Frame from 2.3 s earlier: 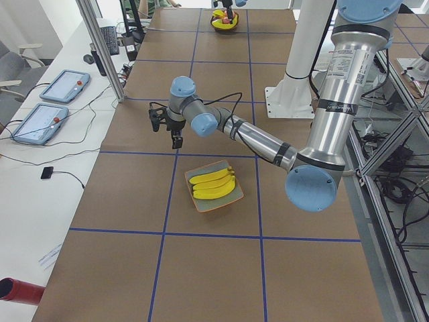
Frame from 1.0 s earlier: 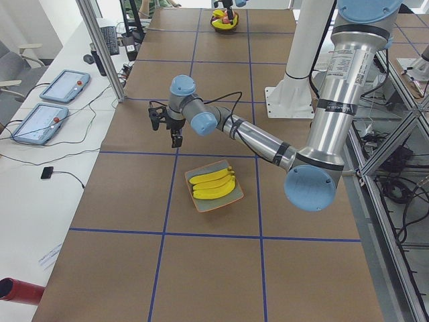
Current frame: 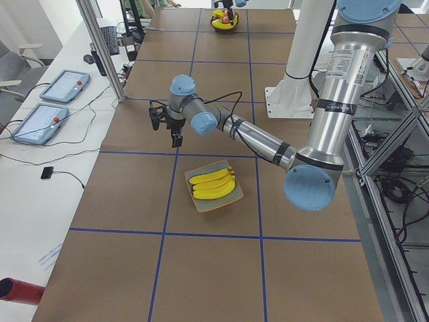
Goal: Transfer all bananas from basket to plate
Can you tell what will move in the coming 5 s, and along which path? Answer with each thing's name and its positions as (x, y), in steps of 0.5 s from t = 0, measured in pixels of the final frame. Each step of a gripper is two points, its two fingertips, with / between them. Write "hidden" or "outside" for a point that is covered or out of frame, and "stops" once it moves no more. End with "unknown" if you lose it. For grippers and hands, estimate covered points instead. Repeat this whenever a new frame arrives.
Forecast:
yellow banana: (225, 25) (225, 25) (225, 25) (224, 24) (223, 23) (220, 17) (206, 14) (189, 17) (194, 34) (199, 50) (204, 54)
robot's left gripper: (174, 146)/(169, 130) (174, 146)/(169, 129) (174, 146)/(169, 129) (174, 146)/(169, 129) (174, 146)/(169, 130) (174, 147)/(169, 131) (174, 148)/(170, 131) (174, 143)/(171, 127) (181, 113)/(178, 97) (193, 89)/(192, 72) (206, 77)/(206, 59)
robot's right gripper: (233, 25)/(234, 23) (233, 25)/(234, 24) (234, 26)/(234, 24) (233, 26)/(233, 24) (232, 24)/(232, 23) (232, 19)/(232, 18) (215, 14)/(215, 13) (198, 18)/(198, 16) (200, 37)/(200, 35) (211, 51)/(210, 50) (220, 57)/(219, 57)

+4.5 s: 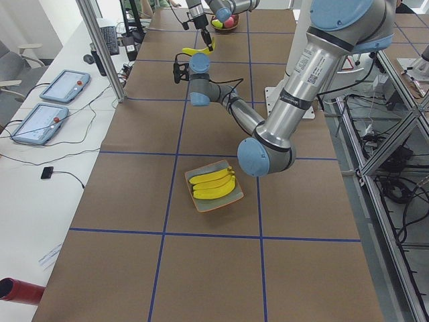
yellow banana: (199, 51) (204, 55) (209, 58) (210, 59) (211, 59) (212, 59) (212, 59) (212, 60) (212, 63) (209, 69) (207, 76)
robot's left gripper: (194, 89)/(193, 71) (207, 76)/(207, 59) (213, 71)/(212, 54) (213, 71)/(212, 54) (213, 70)/(212, 54) (212, 67)/(212, 57) (213, 66)/(212, 60) (214, 66)/(213, 60) (214, 67)/(213, 61) (212, 74)/(211, 68) (209, 80)/(208, 74)
robot's right gripper: (212, 51)/(211, 50) (221, 58)/(219, 58) (223, 60)/(221, 60) (223, 59)/(222, 59) (224, 60)/(223, 60) (225, 60)/(223, 60) (225, 60)/(223, 60) (225, 60)/(223, 60) (224, 56)/(222, 56) (219, 45)/(218, 46) (201, 31)/(201, 31)

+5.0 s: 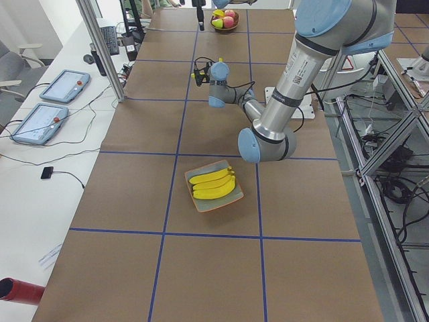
yellow banana: (207, 74) (201, 96) (198, 120) (205, 147) (212, 174) (216, 188) (218, 193) (218, 194) (219, 196) stops
robot's left gripper: (210, 79)/(208, 73) (200, 98)/(199, 92) (193, 126)/(192, 119) (199, 159)/(197, 151) (212, 181)/(210, 173) (215, 190)/(214, 182) (216, 197)/(215, 189) (218, 197)/(218, 189) (218, 197)/(218, 188) (217, 201)/(216, 181) (210, 196)/(209, 176)
robot's right gripper: (203, 31)/(203, 32) (193, 32)/(193, 28) (197, 33)/(195, 28) (199, 34)/(198, 28) stops

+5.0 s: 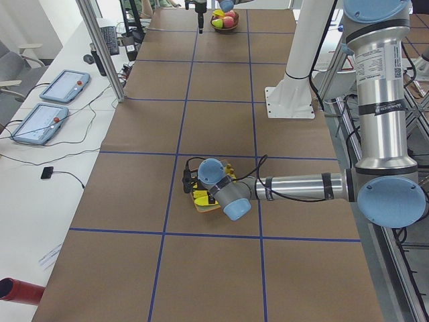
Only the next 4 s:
robot's left gripper: (211, 197)/(211, 177) (192, 193)/(193, 172) (166, 197)/(171, 176) (157, 204)/(163, 181) (157, 227)/(167, 203) (166, 239)/(175, 215) stops
robot's right gripper: (201, 33)/(200, 28) (203, 26)/(202, 20) (209, 14)/(209, 8) (215, 10)/(215, 4) (218, 6)/(219, 0) (221, 4)/outside stops

